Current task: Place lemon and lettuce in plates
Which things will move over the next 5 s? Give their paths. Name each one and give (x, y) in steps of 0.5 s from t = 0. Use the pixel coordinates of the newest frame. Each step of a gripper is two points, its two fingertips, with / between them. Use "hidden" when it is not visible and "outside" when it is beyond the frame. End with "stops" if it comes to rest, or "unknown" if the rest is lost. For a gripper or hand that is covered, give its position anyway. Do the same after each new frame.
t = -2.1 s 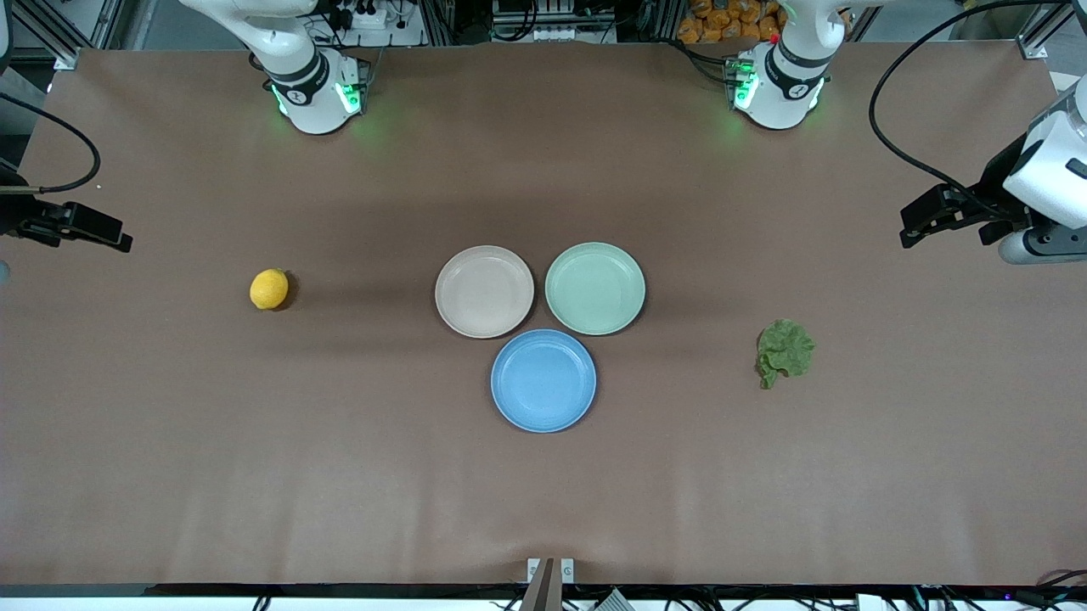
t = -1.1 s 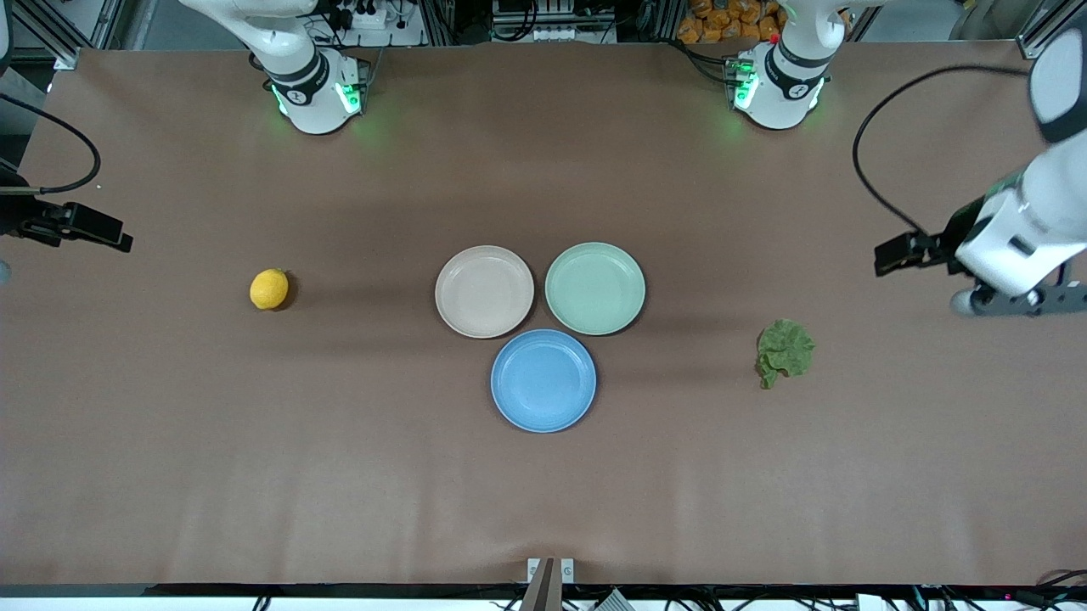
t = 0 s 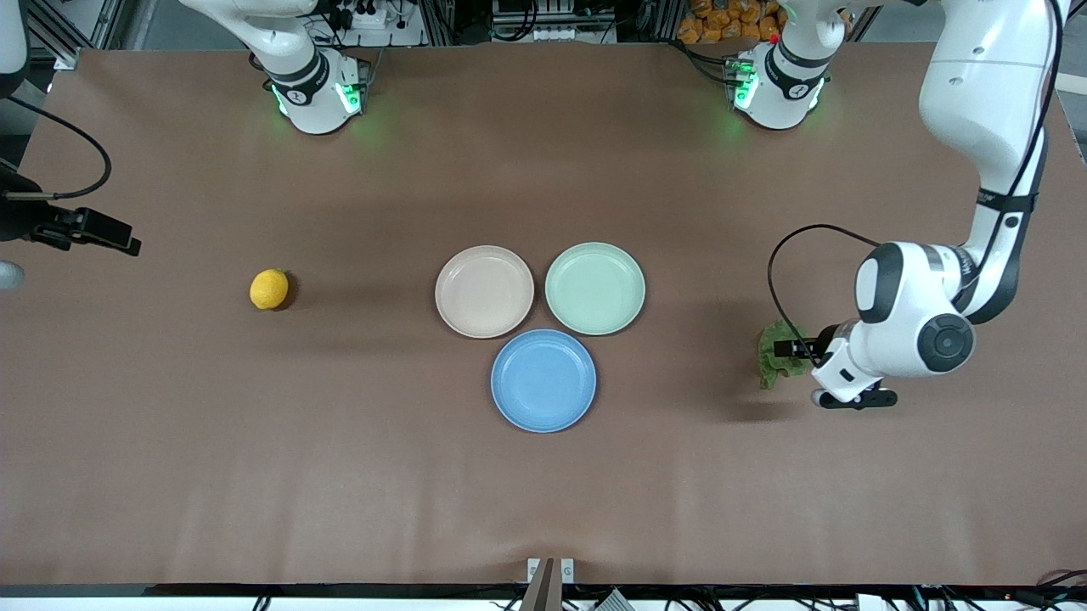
green lettuce leaf: (785, 351) (785, 351) (785, 351) (784, 351) (769, 346) (734, 331) (676, 312) (620, 299) hidden (601, 305) (601, 305)
robot's left gripper: (779, 350)/(824, 348) (762, 353)/(802, 353) (753, 357)/(783, 356) (765, 358)/(772, 357) (753, 358)/(755, 358) (720, 343)/(722, 343) (664, 322)/(665, 321) (606, 306)/(607, 306) (585, 305)/(600, 300) (577, 314)/(619, 297) (626, 315)/(676, 296)
robot's right gripper: (74, 244)/(137, 249) (91, 233)/(151, 238) (109, 230)/(167, 235) (118, 234)/(175, 239) (140, 254)/(192, 259) (178, 273)/(226, 278) (197, 280)/(242, 284) (214, 289)/(258, 293) (227, 293)/(269, 298) (236, 293)/(277, 298) (245, 294)/(285, 298)

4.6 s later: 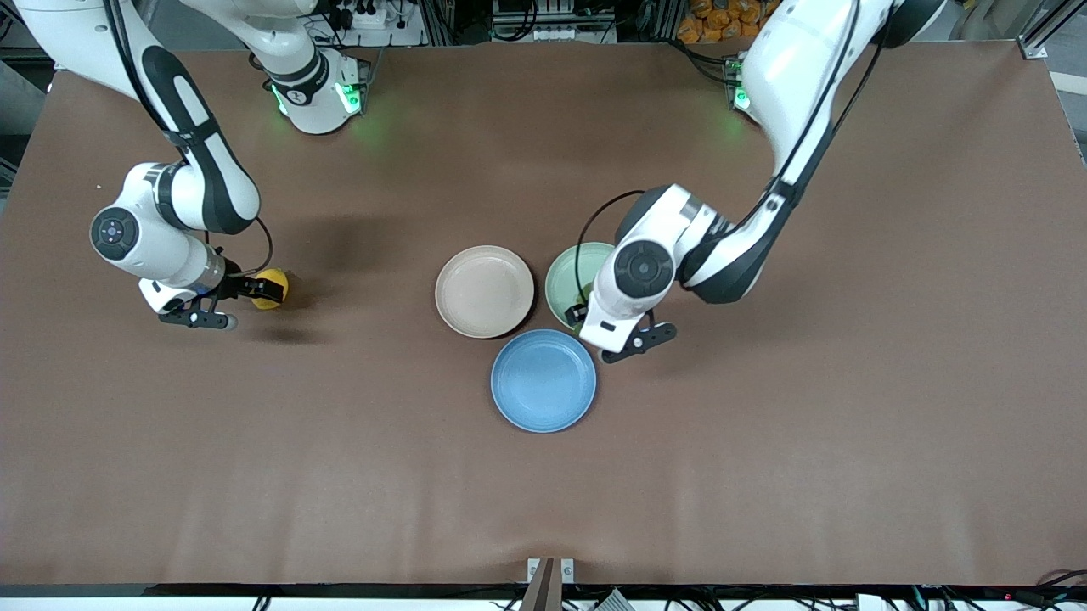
yellow lemon: (268, 289) (268, 289) (268, 289) (268, 289) (268, 288) (268, 288) (267, 287) (273, 289) (306, 293) (358, 292) (411, 290)
robot's left gripper: (582, 315)/(625, 297) (636, 313)/(686, 294) (738, 311)/(797, 294) (852, 300)/(920, 294) (879, 265)/(952, 259) (905, 244)/(977, 235) (897, 235)/(970, 226) (905, 237)/(976, 228) (903, 240)/(974, 231) stops
robot's right gripper: (237, 293)/(278, 298) (246, 293)/(286, 297) (252, 295)/(291, 299) (254, 296)/(291, 300) (260, 298)/(287, 300) (262, 297)/(287, 299) (262, 295)/(287, 297) (266, 297)/(291, 301) (294, 305)/(322, 310) (349, 304)/(378, 307) (395, 300)/(423, 305)

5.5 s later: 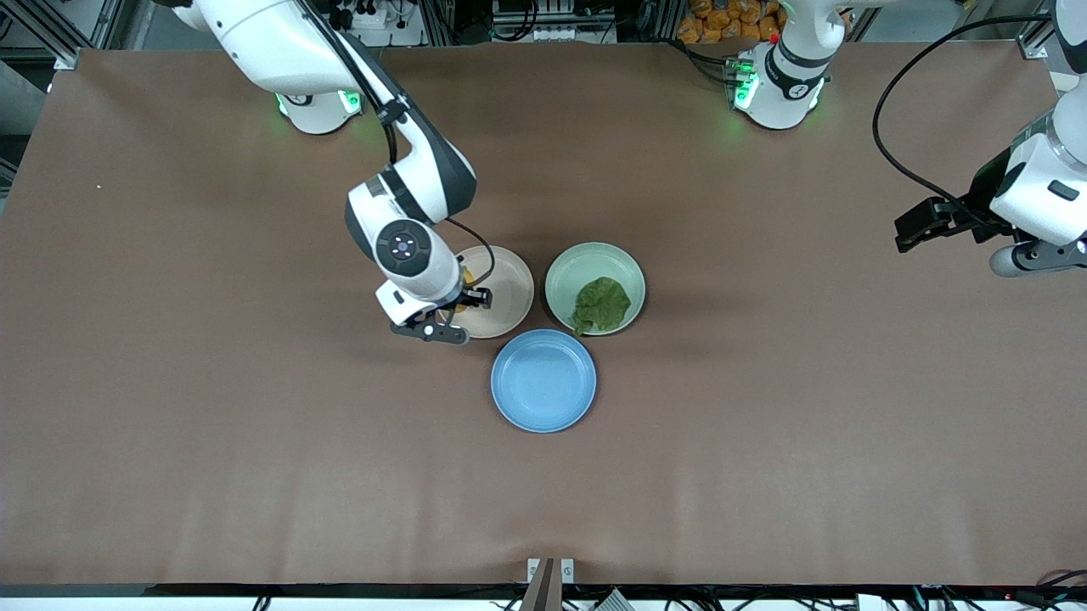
yellow lemon: (460, 289) (474, 299) (481, 304) stops
robot's left gripper: (902, 247)/(971, 237) (904, 246)/(974, 236) (916, 244)/(986, 232) (915, 239)/(985, 228) (913, 239)/(983, 228) (911, 230)/(981, 219) stops
robot's right gripper: (443, 299)/(471, 303) (457, 306)/(483, 311) (465, 302)/(491, 306) (469, 305)/(495, 309) (459, 304)/(501, 312) (447, 304)/(490, 314) (424, 305)/(470, 317) (375, 303)/(424, 318) (286, 293)/(339, 314) (187, 290)/(246, 301) (85, 278)/(150, 288)

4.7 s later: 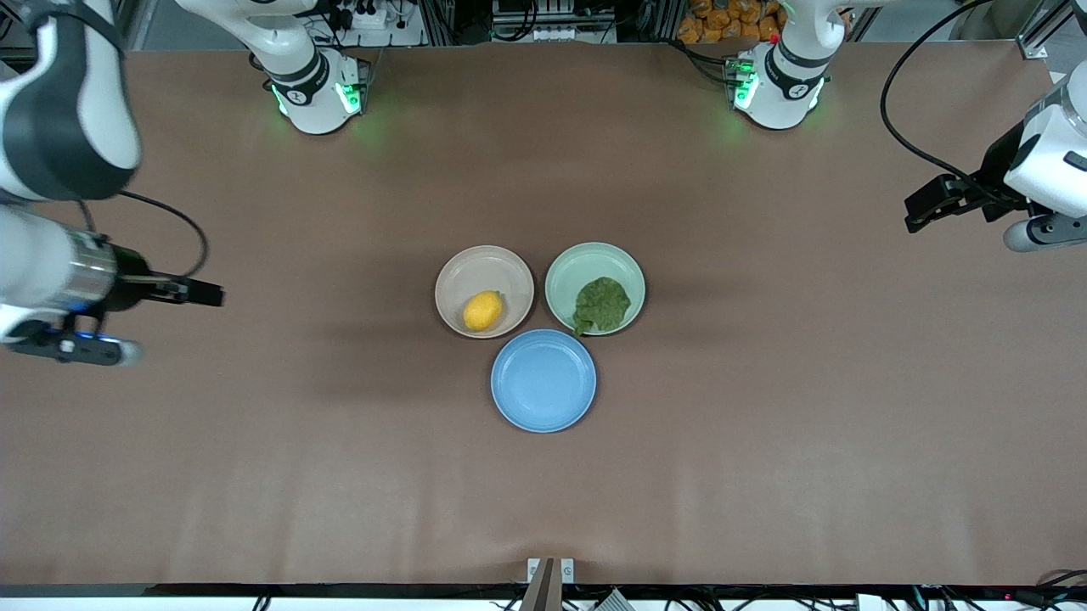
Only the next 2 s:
robot's right gripper: (159, 289)/(219, 298) (67, 261)/(134, 271) (73, 245)/(140, 253) (63, 243)/(131, 252) (43, 257)/(109, 268)

